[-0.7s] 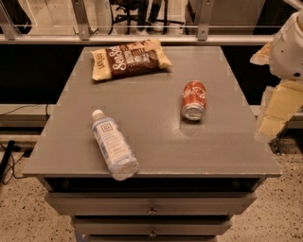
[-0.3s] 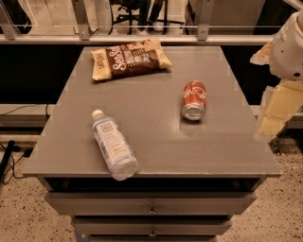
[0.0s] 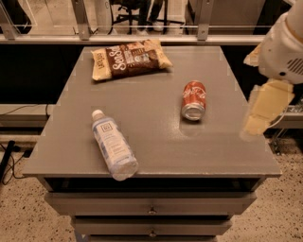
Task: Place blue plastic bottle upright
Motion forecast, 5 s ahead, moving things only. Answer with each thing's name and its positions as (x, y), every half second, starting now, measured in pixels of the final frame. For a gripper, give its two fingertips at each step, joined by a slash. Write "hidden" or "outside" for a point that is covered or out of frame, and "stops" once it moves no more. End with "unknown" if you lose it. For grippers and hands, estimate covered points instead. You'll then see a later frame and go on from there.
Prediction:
clear plastic water bottle: (115, 146) (115, 146) (115, 146) (115, 146) (115, 146) (115, 146) (118, 141) (123, 134) (122, 106) (118, 71) (113, 44)
robot gripper: (247, 138)/(245, 62) (185, 126)/(198, 58) (130, 121)/(165, 64) (88, 120)/(146, 74) (71, 124)/(143, 92) (72, 131)/(145, 108) (83, 131)/(141, 115) (99, 128)/(135, 115) (101, 98)/(125, 88) (95, 61)/(115, 50) (89, 33)/(106, 23)

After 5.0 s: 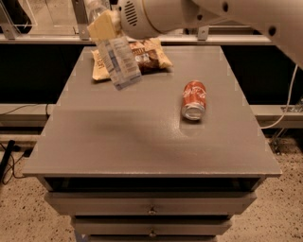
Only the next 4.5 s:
clear plastic water bottle: (113, 44) (113, 53) (113, 62) (112, 60) (104, 52) (97, 53) (97, 60) (97, 67) (96, 76) (95, 84)
robot gripper: (89, 33)/(106, 23) (92, 43)/(109, 33) (94, 54)/(112, 43) (96, 55)/(116, 43) (87, 48)/(111, 34) (80, 51)/(105, 35) (80, 57)/(104, 43) (81, 64)/(105, 50) (80, 75)/(103, 58) (72, 87)/(106, 63)

